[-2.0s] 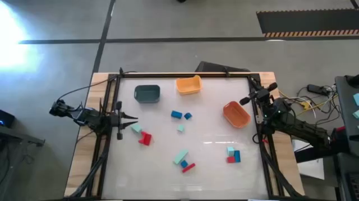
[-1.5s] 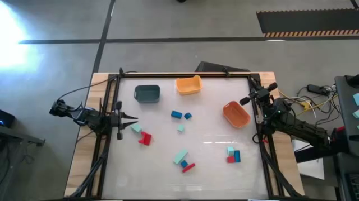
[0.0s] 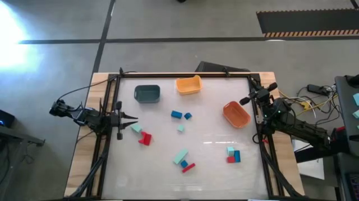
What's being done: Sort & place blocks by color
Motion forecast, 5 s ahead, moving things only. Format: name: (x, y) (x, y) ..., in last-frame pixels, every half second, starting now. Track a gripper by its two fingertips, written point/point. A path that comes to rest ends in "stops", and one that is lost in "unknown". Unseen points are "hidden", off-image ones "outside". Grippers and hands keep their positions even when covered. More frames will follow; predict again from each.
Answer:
robot's left gripper: (138, 120)/(138, 122) (138, 120)/(138, 122) (138, 120)/(138, 122) (138, 120)/(138, 122) (138, 118)/(138, 120) (135, 113)/(135, 115) (130, 108)/(130, 110) stops
robot's right gripper: (244, 81)/(244, 81) (244, 81)/(244, 81) (244, 81)/(244, 81) (244, 81)/(244, 81) (238, 86)/(238, 86) (238, 87)/(238, 87) (238, 88)/(238, 88) (231, 86)/(231, 86) (216, 83)/(216, 83) (198, 90)/(198, 90) (187, 94)/(187, 94)

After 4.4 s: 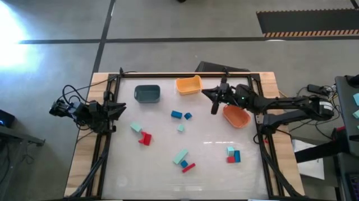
blue rectangular block: (177, 114) (177, 114) (177, 114) (177, 114) (177, 114) (177, 114) (177, 114) (188, 107) hidden hidden hidden
robot's right gripper: (201, 90)/(201, 90) (188, 94)/(188, 94) (183, 100)/(183, 100) (176, 113)/(178, 105) (176, 117)/(178, 110) (176, 119)/(177, 112) (176, 117)/(177, 114) (190, 110)/(192, 107) (219, 112)/(222, 110) (232, 116)/(236, 114) (232, 117)/(236, 114)

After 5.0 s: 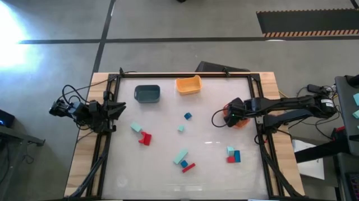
robot's left gripper: (129, 106)/(129, 108) (129, 106)/(129, 108) (140, 112)/(140, 113) (153, 121)/(153, 122) (153, 135)/(153, 135) (130, 137)/(130, 137) (131, 130)/(131, 136) (133, 124)/(132, 133) (136, 123)/(135, 132) (135, 124)/(134, 133) (134, 127)/(134, 131)
robot's right gripper: (232, 117)/(236, 114) (218, 108)/(221, 106) (206, 104)/(207, 101) (200, 103)/(201, 101) stops

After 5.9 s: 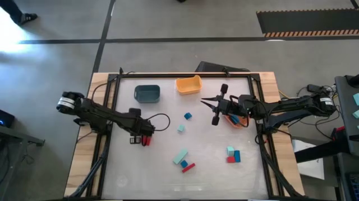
robot's left gripper: (138, 124)/(138, 128) (144, 110)/(145, 115) (148, 86)/(149, 90) (150, 89)/(151, 93) (150, 88)/(151, 93) (154, 88)/(156, 94) (169, 113)/(171, 119) (168, 123)/(169, 130) (168, 124)/(169, 130) (168, 126)/(169, 132) (167, 122)/(169, 128)
robot's right gripper: (201, 100)/(201, 99) (203, 100)/(203, 99) (205, 101)/(205, 100) (205, 102)/(205, 100) (205, 102)/(205, 100) (205, 102)/(205, 101) (204, 115)/(204, 113) (199, 124)/(199, 123) (195, 125)/(195, 124) (191, 124)/(191, 122) (190, 123)/(191, 116)

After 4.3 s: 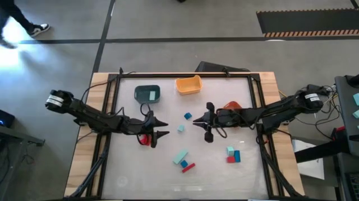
robot's left gripper: (168, 125)/(169, 132) (168, 125)/(169, 131) (166, 121)/(169, 127) (163, 121)/(165, 127) (163, 121)/(165, 127) (163, 121)/(165, 127) (163, 121)/(165, 127) (163, 121)/(165, 127) (163, 121)/(165, 127) (162, 116)/(164, 122) (156, 107)/(159, 113)
robot's right gripper: (193, 123)/(193, 122) (190, 123)/(191, 117) (189, 125)/(191, 117) (178, 100)/(181, 92) (175, 85)/(176, 81) (184, 120)/(184, 120) (183, 116)/(183, 116) (188, 127)/(188, 127) (189, 126)/(189, 125) (188, 122)/(189, 114) (189, 116)/(188, 108)

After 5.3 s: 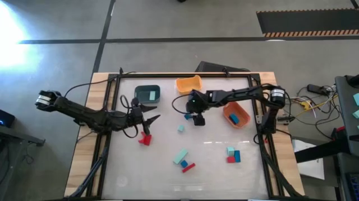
robot's left gripper: (157, 108)/(160, 114) (157, 108)/(160, 115) (157, 108)/(160, 115) (157, 108)/(160, 115) (157, 108)/(160, 115) (157, 108)/(160, 115) (157, 108)/(160, 115) (162, 119)/(164, 125) (156, 129)/(158, 135) (173, 130)/(174, 137) (152, 133)/(152, 140)
robot's right gripper: (190, 117)/(189, 109) (188, 120)/(186, 113) (185, 118)/(185, 114) (191, 114)/(191, 110) (228, 109)/(231, 106) (232, 110)/(237, 107) (227, 109)/(232, 105) (207, 116)/(210, 112) (202, 119)/(204, 114) stops

